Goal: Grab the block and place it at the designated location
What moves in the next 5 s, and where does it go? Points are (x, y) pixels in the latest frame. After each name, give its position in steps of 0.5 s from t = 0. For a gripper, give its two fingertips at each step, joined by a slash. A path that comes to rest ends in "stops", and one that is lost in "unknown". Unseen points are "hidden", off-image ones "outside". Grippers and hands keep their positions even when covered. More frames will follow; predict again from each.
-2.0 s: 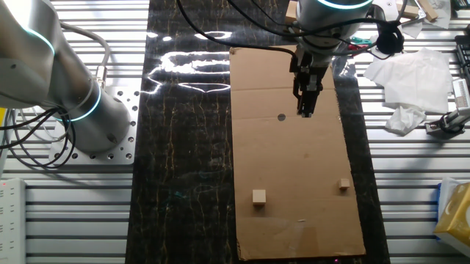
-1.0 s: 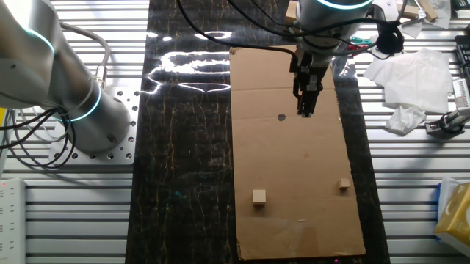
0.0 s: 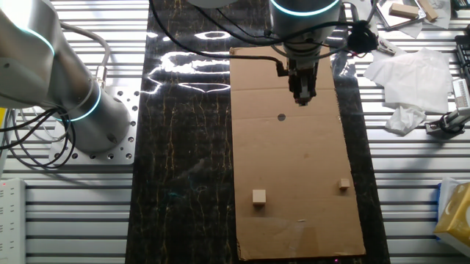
gripper: (299, 86)/(301, 100) (301, 93)/(301, 93) (301, 93)/(301, 93) (302, 91)/(302, 94) (302, 89)/(303, 96) (302, 85)/(304, 99) (303, 81)/(307, 104) (307, 87)/(311, 110) (312, 92)/(317, 115) (319, 96)/(324, 119) (324, 99)/(330, 122)

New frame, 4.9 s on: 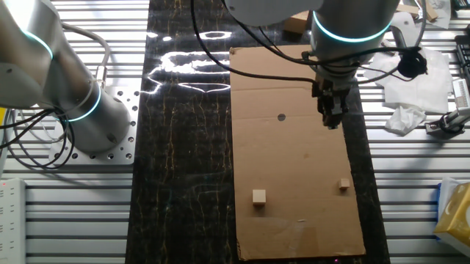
gripper: (323, 98)/(328, 121) (328, 102)/(332, 121) (331, 106)/(335, 122) (332, 108)/(336, 123) (333, 111)/(337, 127) (336, 115)/(341, 131) (336, 118)/(341, 133) stops

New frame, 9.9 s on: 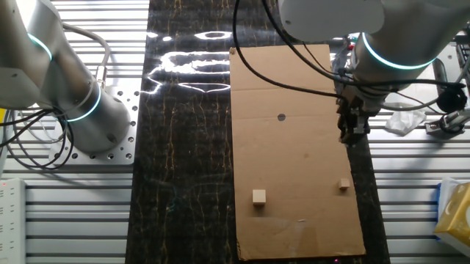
gripper: (340, 114)/(342, 138) (341, 114)/(342, 138) (341, 114)/(341, 138) (341, 114)/(342, 138) (340, 114)/(341, 138) (341, 114)/(341, 138) (341, 114)/(341, 138) (340, 118)/(341, 134) (341, 119)/(343, 137) (343, 120)/(346, 143) (345, 127)/(348, 150)

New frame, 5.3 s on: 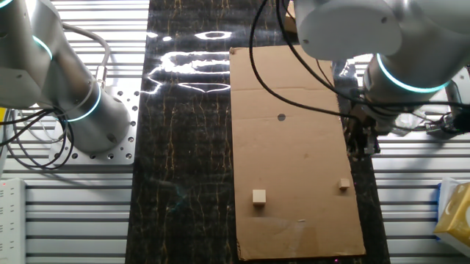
gripper: (348, 136)/(350, 152) (354, 141)/(357, 157) (357, 144)/(360, 161) (360, 147)/(363, 164) (361, 149)/(365, 166) (364, 151)/(368, 168) (367, 154)/(370, 170) (368, 156)/(371, 173) (369, 158)/(373, 175) stops

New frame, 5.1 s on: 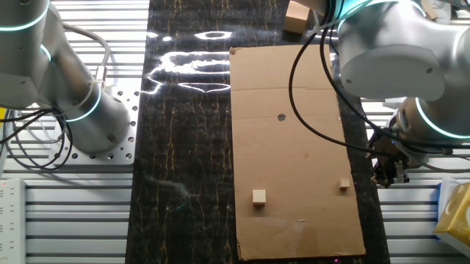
gripper: (370, 160)/(374, 176) (369, 161)/(373, 177) (369, 163)/(373, 180) (368, 164)/(372, 181) (365, 167)/(369, 183) (361, 168)/(364, 184) (359, 169)/(362, 185) (358, 170)/(362, 186) stops

